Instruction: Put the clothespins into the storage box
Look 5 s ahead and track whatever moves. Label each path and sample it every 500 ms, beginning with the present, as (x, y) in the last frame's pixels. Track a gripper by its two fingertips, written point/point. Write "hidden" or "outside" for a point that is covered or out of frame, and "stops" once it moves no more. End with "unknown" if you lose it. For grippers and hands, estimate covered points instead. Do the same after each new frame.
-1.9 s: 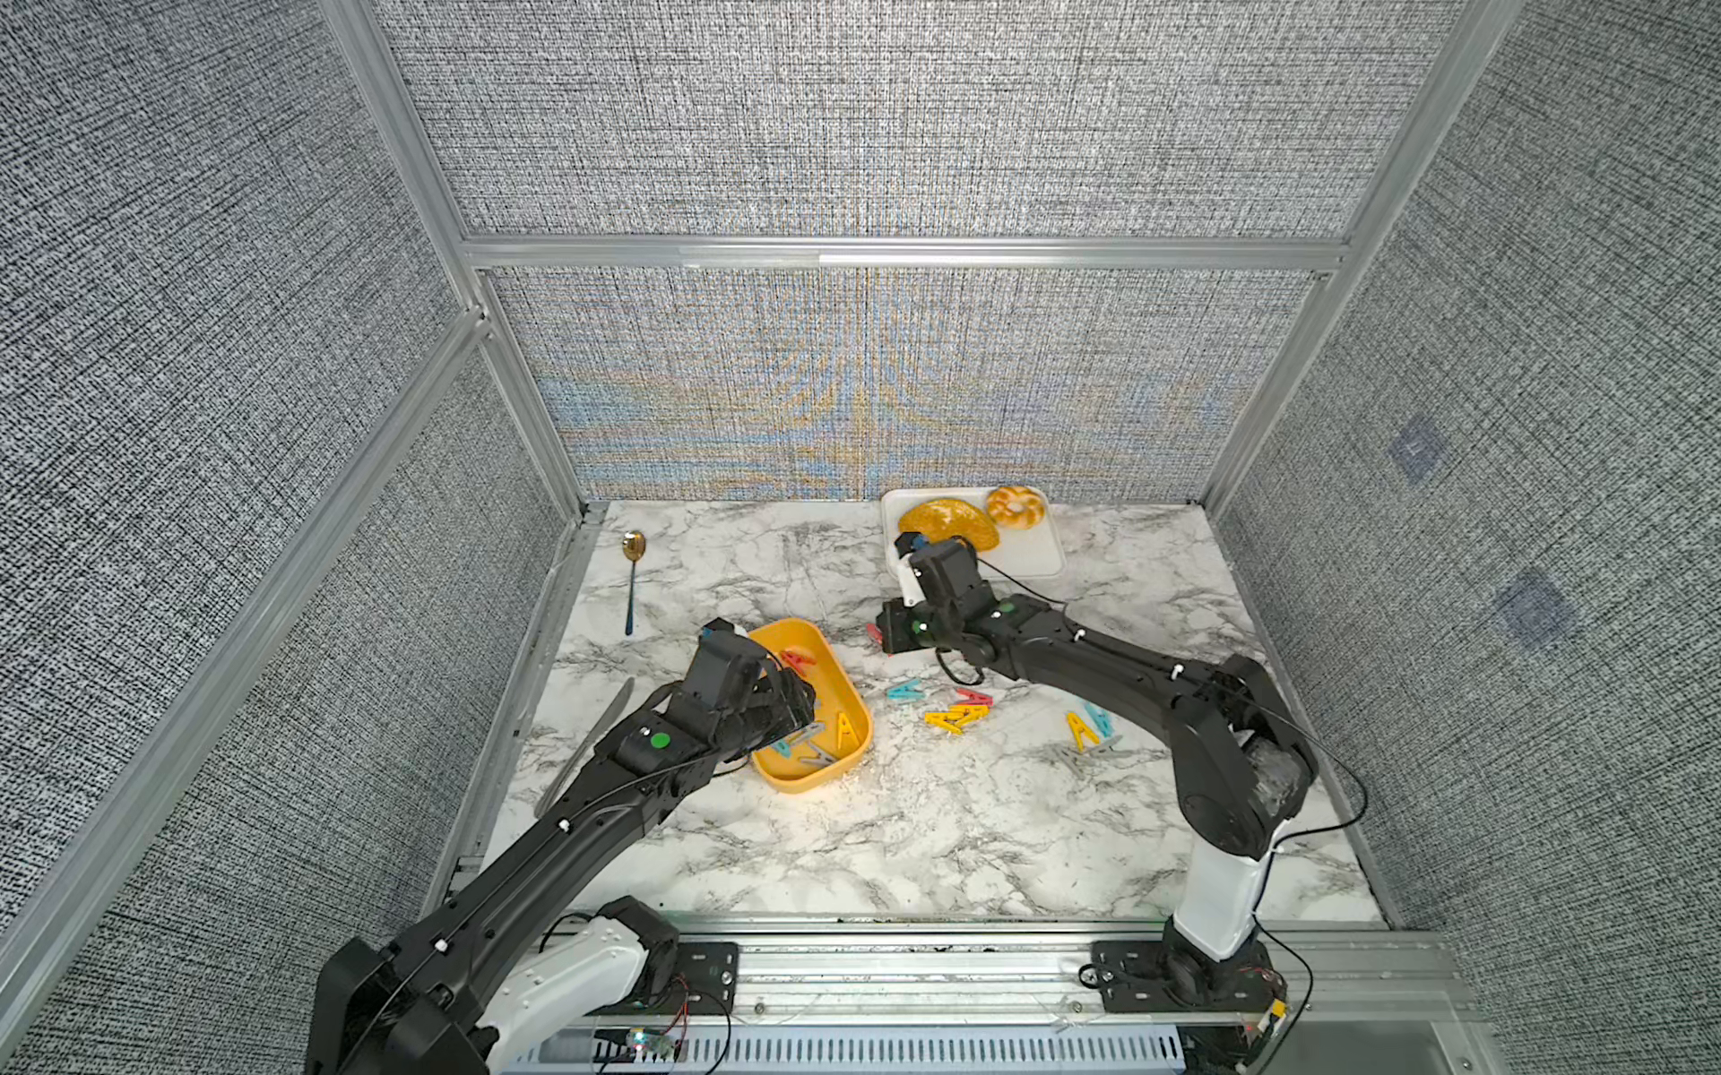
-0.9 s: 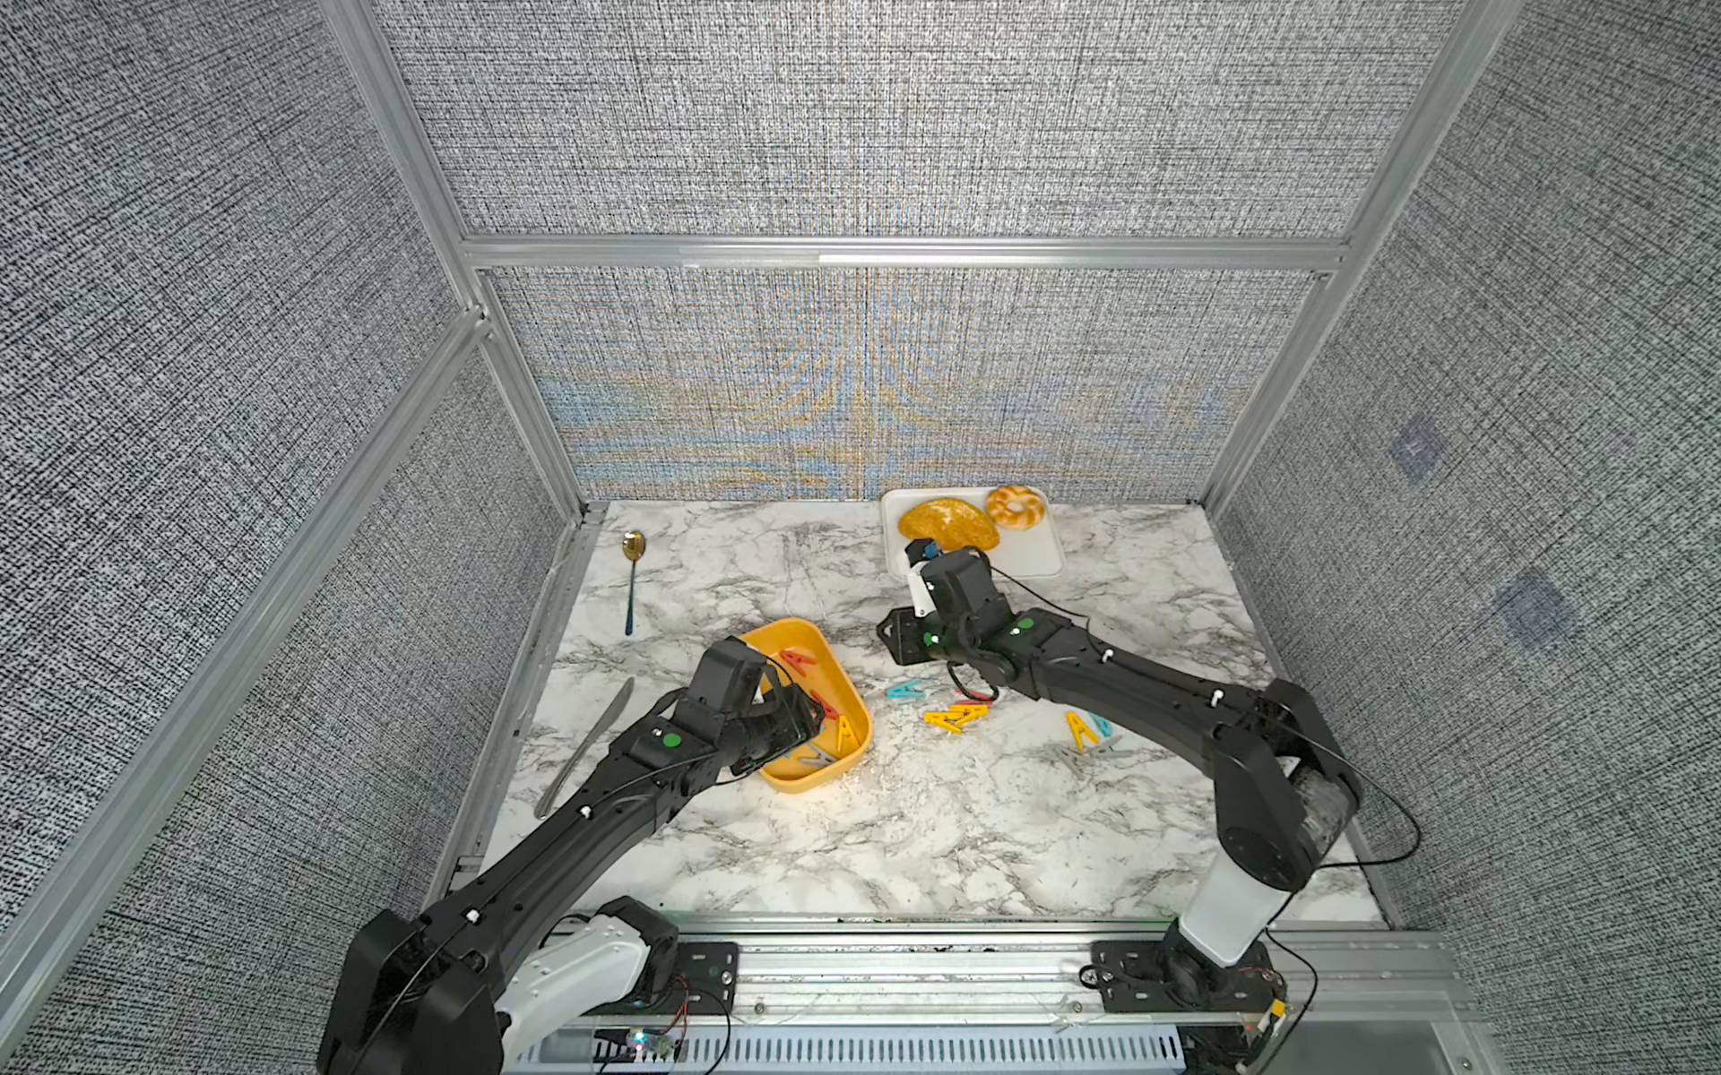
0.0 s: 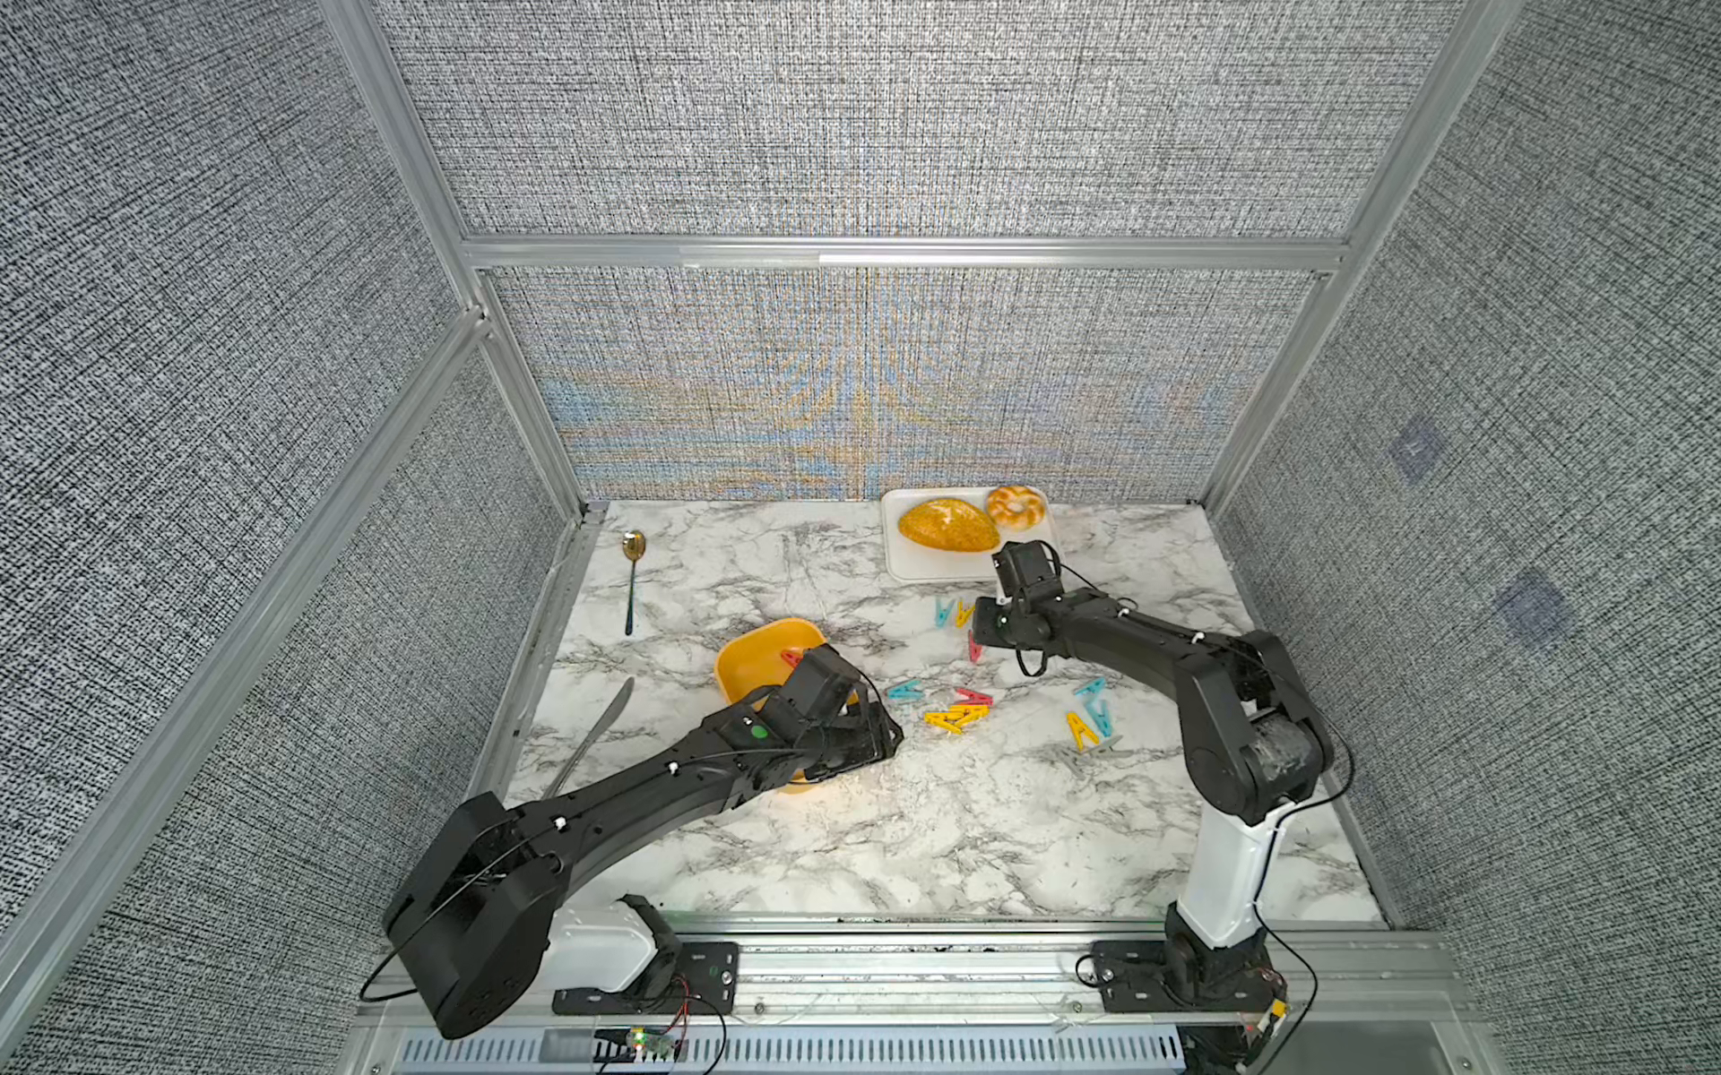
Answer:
red clothespin: (976, 650) (976, 650) (976, 650) (984, 669) (891, 652) (824, 675) (809, 685) stops
robot's left gripper: (863, 748)/(902, 735) (857, 752)/(896, 739) (854, 756)/(893, 742) (856, 757)/(894, 743) (798, 719)/(839, 700) (741, 737)/(786, 712) (768, 737)/(809, 715) (823, 751)/(863, 734) (825, 753)/(864, 736) (814, 763)/(853, 746) (811, 765)/(850, 747)
robot's right gripper: (976, 625)/(997, 627) (977, 629)/(997, 631) (984, 637)/(996, 638) (981, 647)/(983, 647) (906, 627)/(908, 627) (806, 624)/(823, 622) (910, 611)/(926, 611) (975, 590)/(995, 594) (967, 589)/(985, 592) (967, 601)/(983, 604) (978, 611)/(981, 611)

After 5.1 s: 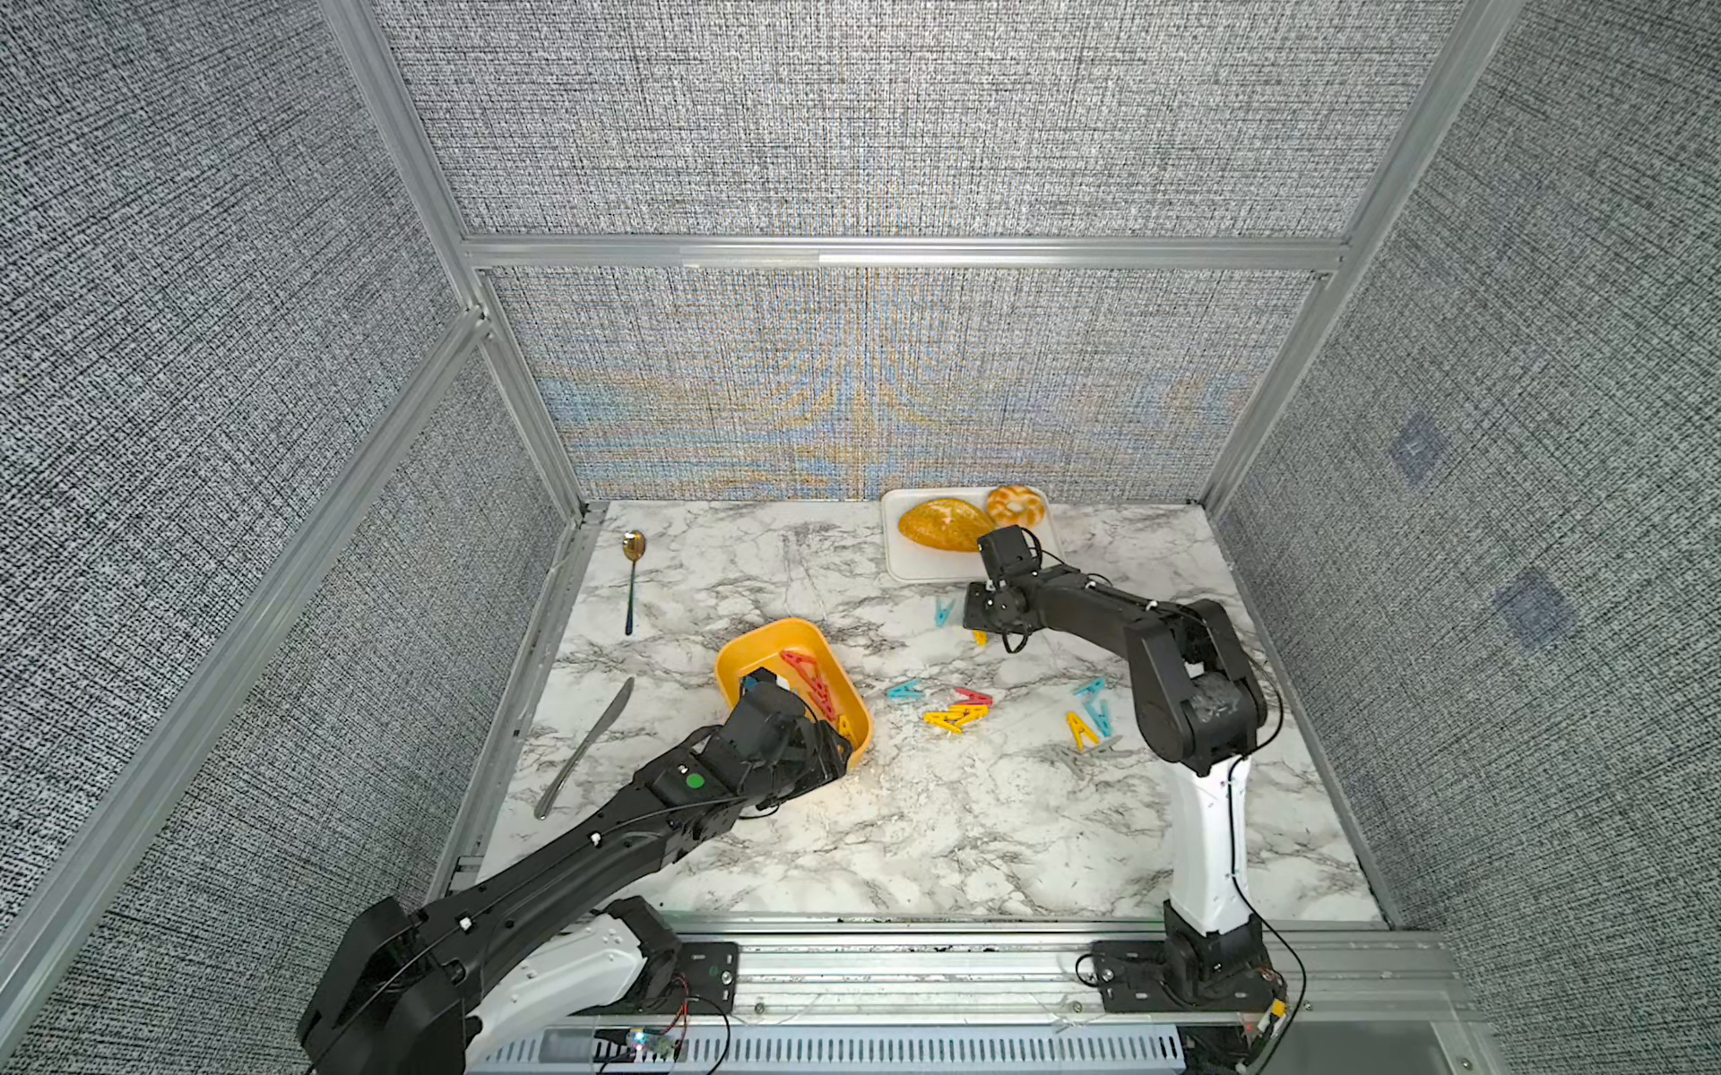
yellow clothespin: (979, 632) (920, 629) (834, 715) stops
robot's left gripper: (809, 764)/(849, 746) (762, 729)/(805, 706) (741, 740)/(785, 714) (762, 722)/(801, 701) (759, 703)/(802, 683) (758, 727)/(803, 705) (758, 738)/(803, 716) (758, 742)/(803, 719) (759, 742)/(803, 719) (759, 743)/(802, 720) (757, 725)/(802, 701)
robot's right gripper: (983, 615)/(983, 615) (922, 612)/(924, 612) (826, 623)/(839, 620) (876, 598)/(891, 596) (933, 556)/(948, 556) (942, 568)/(960, 569) (936, 585)/(951, 587) (945, 597)/(964, 599) (947, 599)/(963, 601) (951, 605)/(957, 606) (931, 607)/(933, 607)

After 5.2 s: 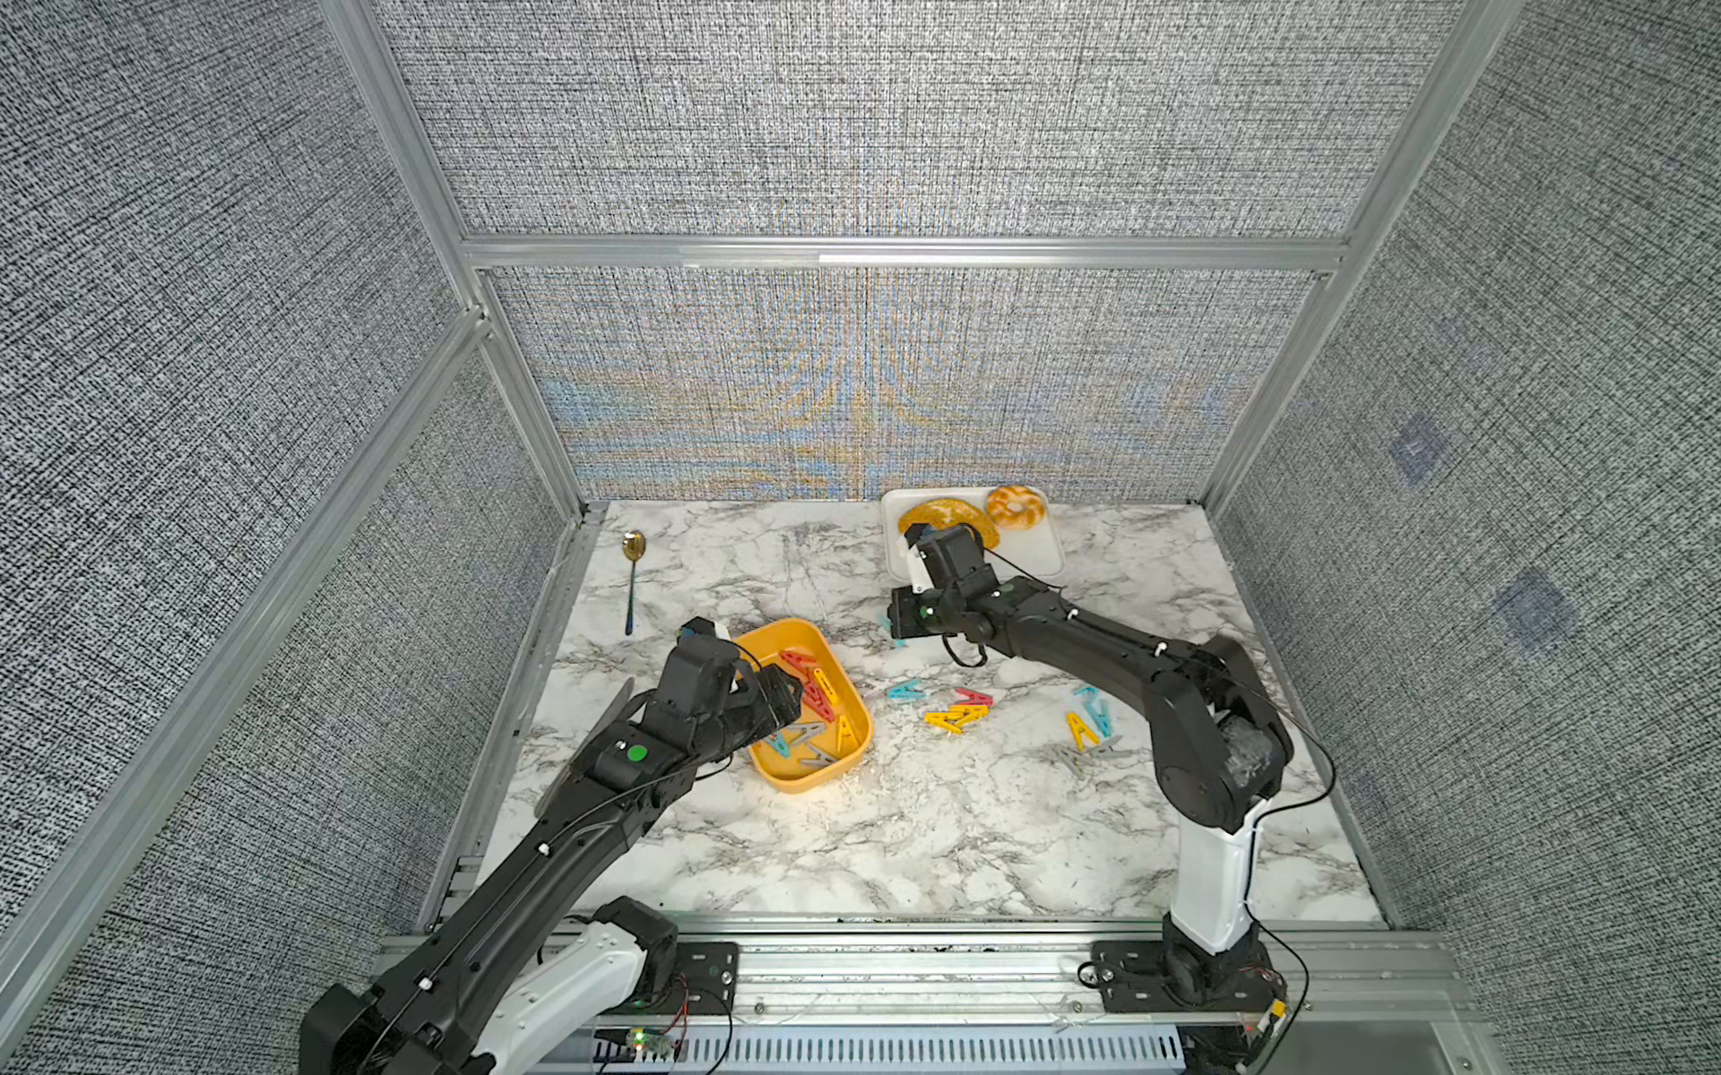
teal clothespin: (890, 623) (812, 679) (791, 709) hidden hidden hidden hidden hidden hidden (791, 709) hidden
red clothespin: (973, 699) (973, 699) (973, 699) (973, 699) hidden hidden hidden (976, 677) (879, 672) (816, 690) (817, 715)
robot's left gripper: (752, 709)/(798, 684) (724, 704)/(768, 675) (751, 731)/(791, 706) (798, 738)/(838, 717) (800, 739)/(840, 718) (801, 739)/(841, 719) (802, 740)/(842, 719) (802, 740)/(842, 719) (758, 729)/(800, 704) (736, 741)/(780, 713) (770, 741)/(811, 718)
robot's right gripper: (891, 611)/(893, 611) (794, 630)/(809, 626) (872, 626)/(886, 623) (945, 669)/(957, 665) (958, 684)/(970, 678) (955, 689)/(967, 683) (957, 684)/(968, 678) (971, 661)/(972, 661) (874, 629)/(875, 628) (811, 637)/(823, 632) (896, 659)/(908, 656)

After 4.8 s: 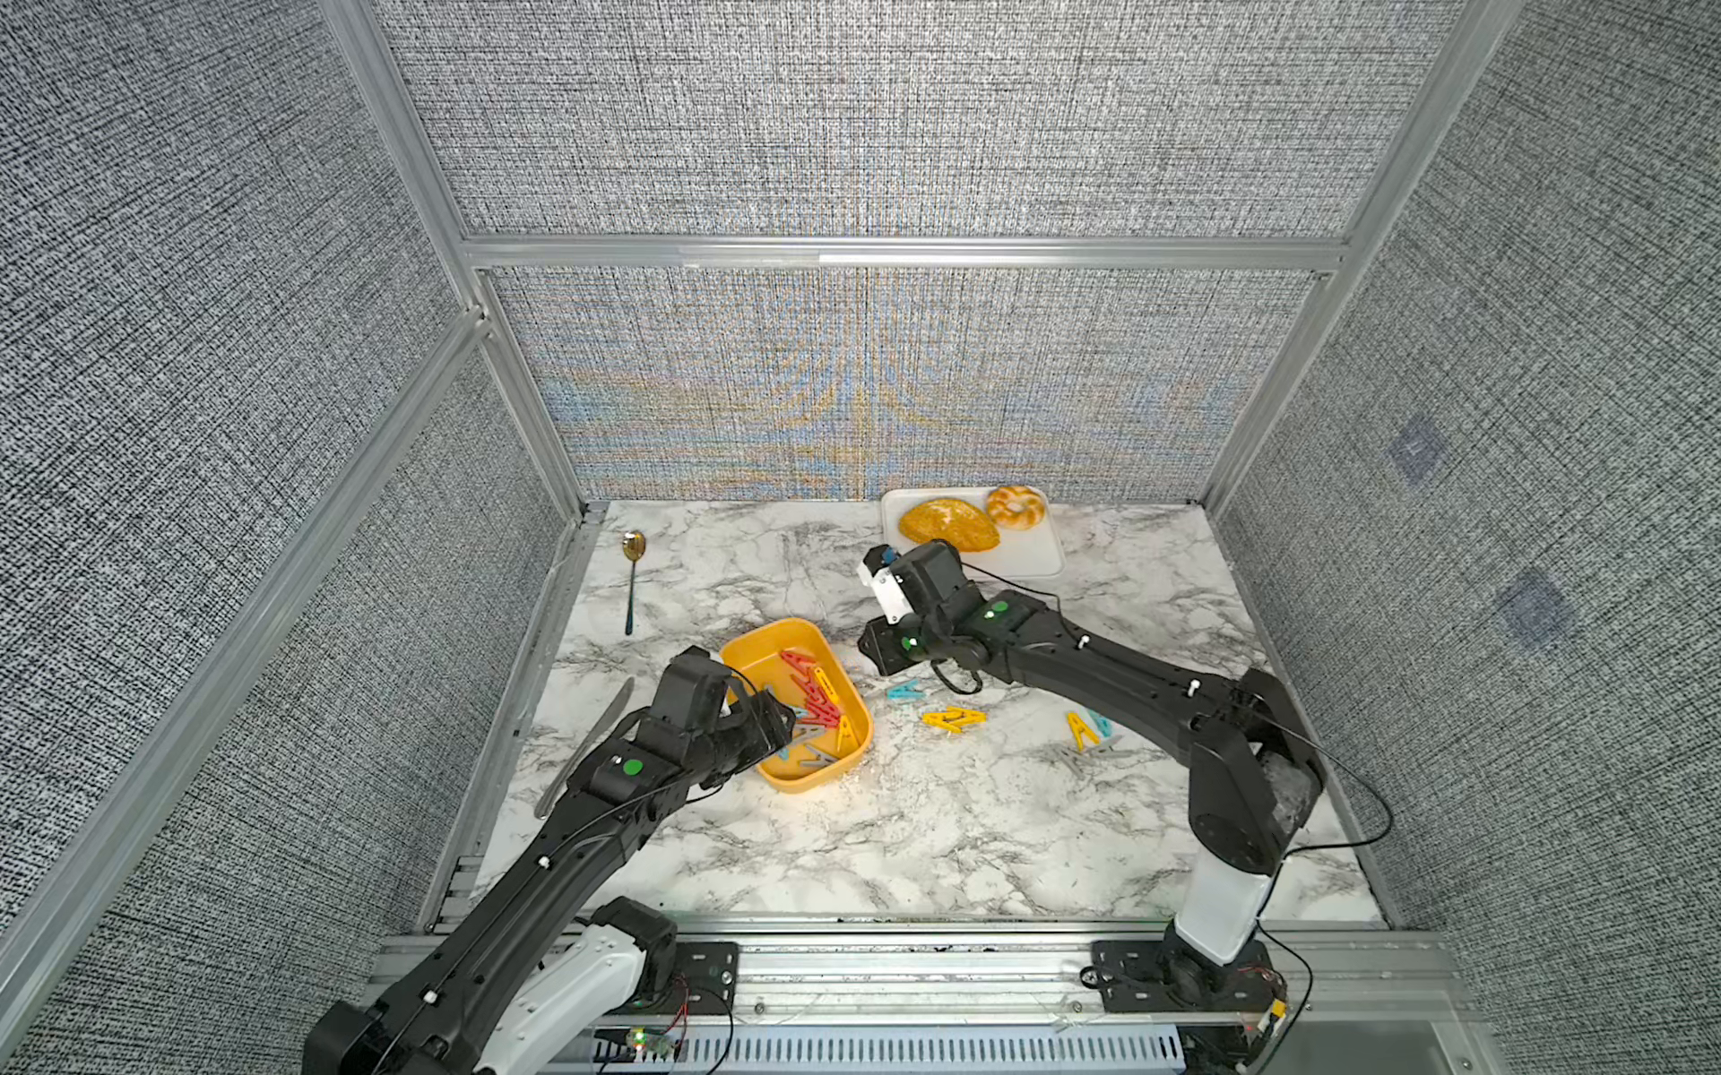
teal clothespin: (904, 693) (904, 693) (904, 693) (904, 693) (898, 683) (883, 662) (846, 660) (802, 711) hidden hidden hidden
robot's left gripper: (750, 742)/(793, 716) (793, 747)/(834, 726) (801, 743)/(841, 723) (797, 748)/(837, 727) (796, 748)/(836, 727) (794, 746)/(833, 725) (745, 730)/(790, 705) (744, 741)/(789, 716) (778, 740)/(819, 719) (786, 748)/(828, 728) (814, 743)/(855, 726)
robot's right gripper: (861, 645)/(874, 640) (924, 686)/(934, 683) (919, 702)/(930, 697) (905, 693)/(920, 685) (899, 694)/(911, 687) (900, 675)/(901, 675) (828, 672)/(831, 670) (848, 675)/(863, 666) (1013, 673)/(1029, 676) (1078, 677)/(1094, 687) (1077, 678)/(1091, 687)

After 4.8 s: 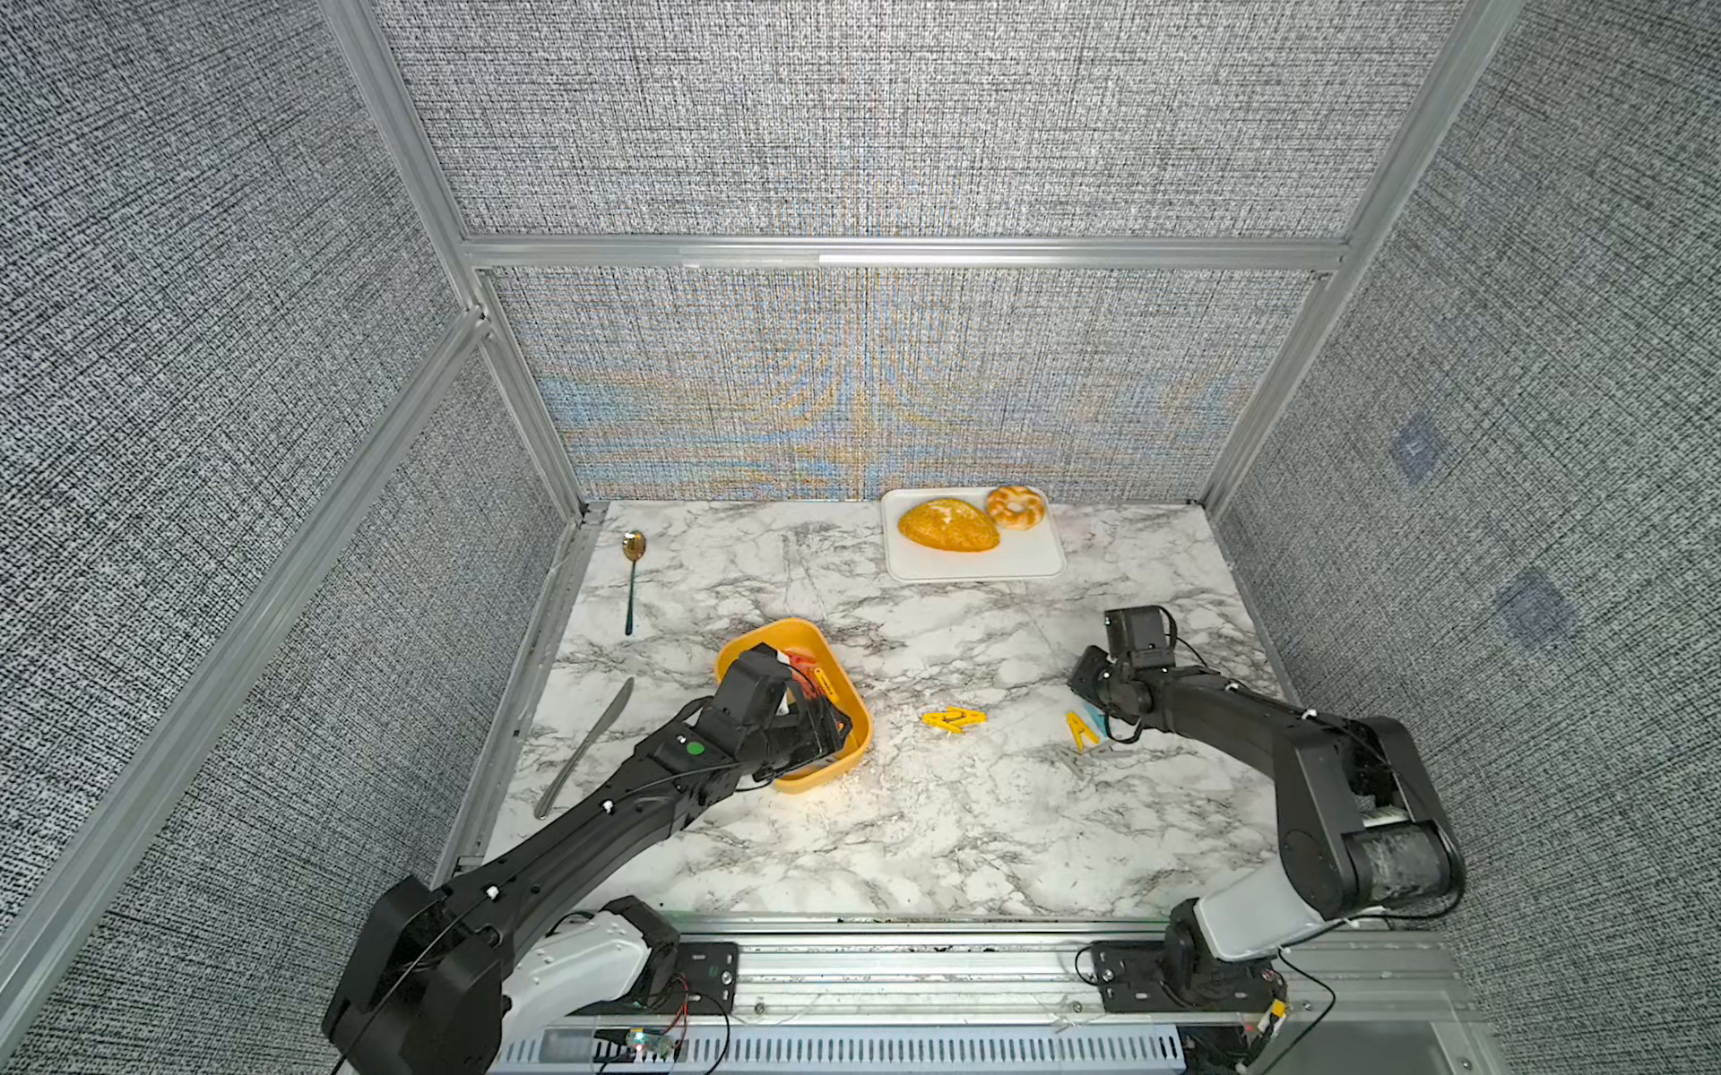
teal clothespin: hidden hidden hidden hidden (867, 641) (796, 699) hidden hidden hidden hidden hidden
robot's left gripper: (808, 742)/(850, 724) (816, 744)/(857, 726) (815, 743)/(857, 726) (812, 724)/(854, 707) (744, 710)/(787, 684) (722, 718)/(765, 689) (773, 733)/(814, 712) (832, 736)/(874, 722) stops
robot's right gripper: (1079, 677)/(1095, 686) (1073, 678)/(1084, 685) (1076, 679)/(1078, 681) (1020, 647)/(1022, 648) (854, 655)/(856, 655) (796, 677)/(813, 669) (932, 676)/(948, 673) (1056, 702)/(1074, 705) (1063, 708)/(1082, 709) stops

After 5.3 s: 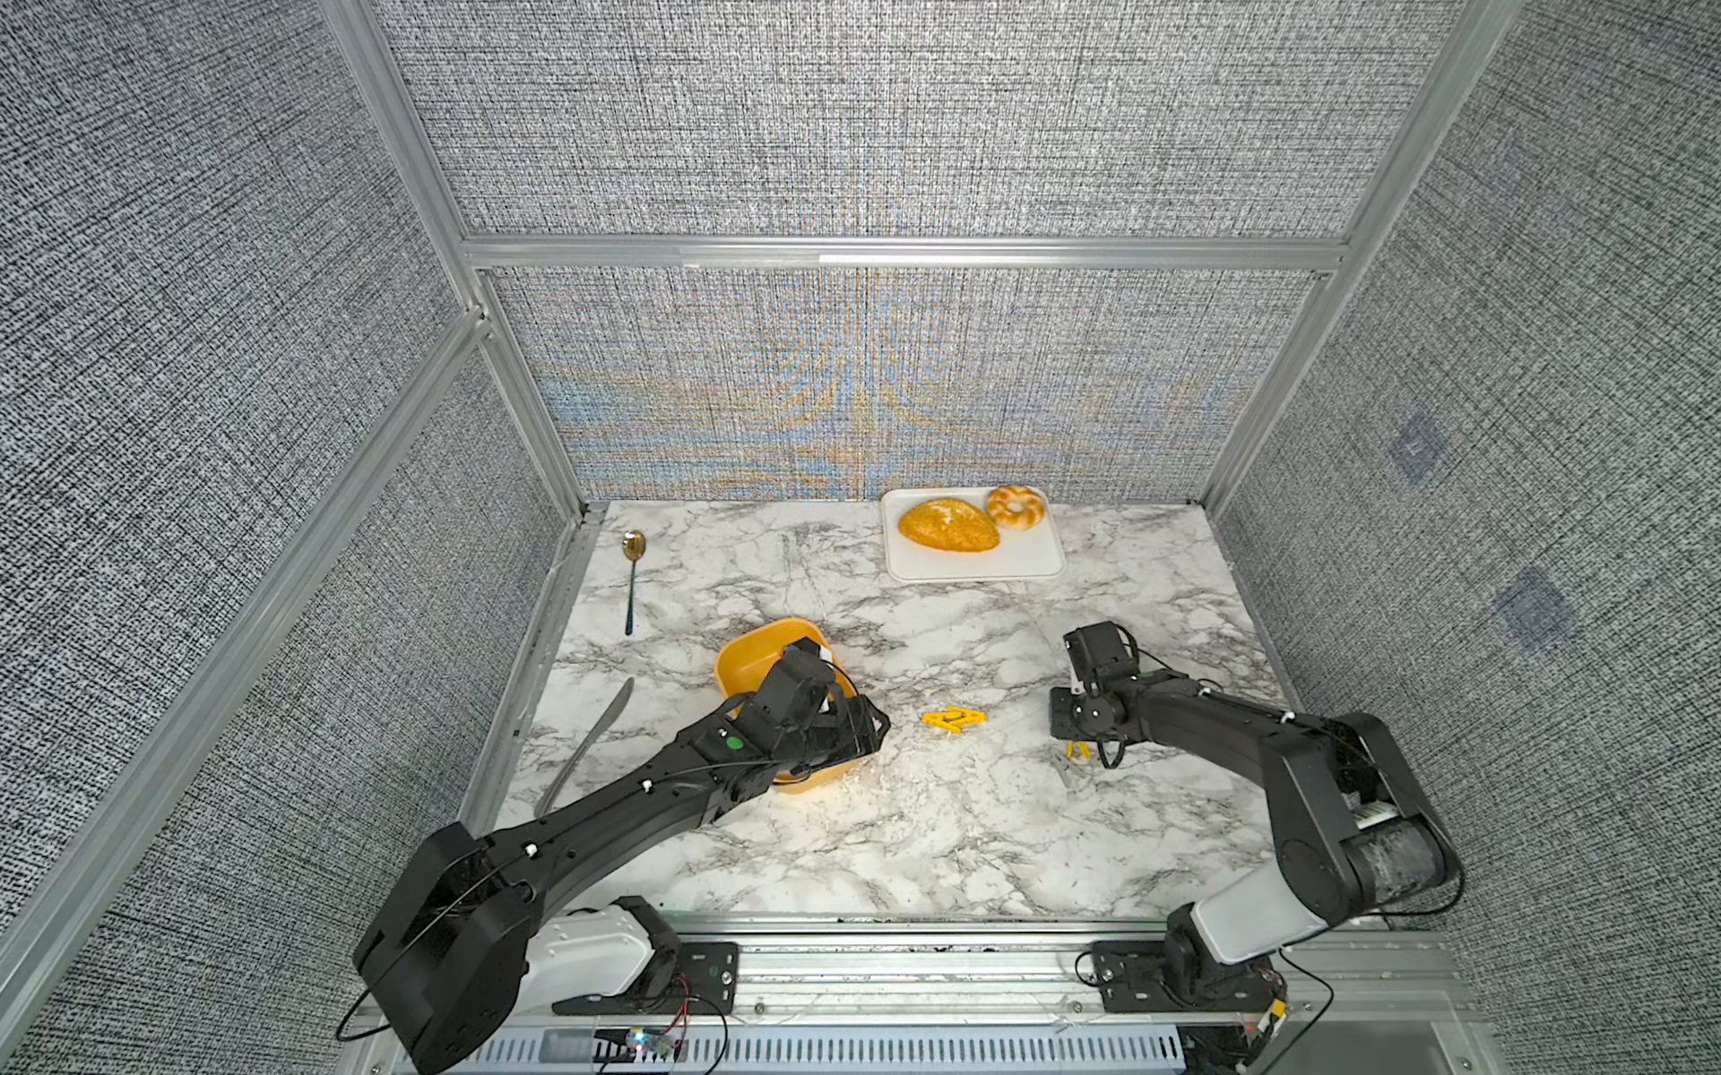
yellow clothespin: (1076, 742) (1042, 714) (917, 666) (804, 658) hidden hidden hidden hidden hidden (801, 680) (801, 680)
teal clothespin: hidden hidden (1100, 720) (1100, 720) (1100, 720) (1100, 720) (1096, 721) (1093, 723) (1035, 699) (901, 654) (809, 637)
robot's left gripper: (847, 736)/(888, 723) (847, 733)/(889, 719) (764, 718)/(807, 696) (730, 746)/(775, 721) (767, 739)/(808, 716) (832, 741)/(873, 724) (871, 736)/(911, 723) (885, 741)/(921, 730) (874, 735)/(911, 724) (786, 726)/(832, 708) (737, 753)/(784, 728)
robot's right gripper: (1065, 720)/(1074, 721) (1057, 687)/(1062, 688) (896, 628)/(901, 627) (789, 621)/(803, 618) (951, 633)/(968, 634) (1064, 679)/(1084, 682) (1078, 699)/(1099, 700) (1083, 704)/(1093, 705) (1060, 676)/(1061, 676) (895, 627)/(896, 627) (779, 610)/(789, 608)

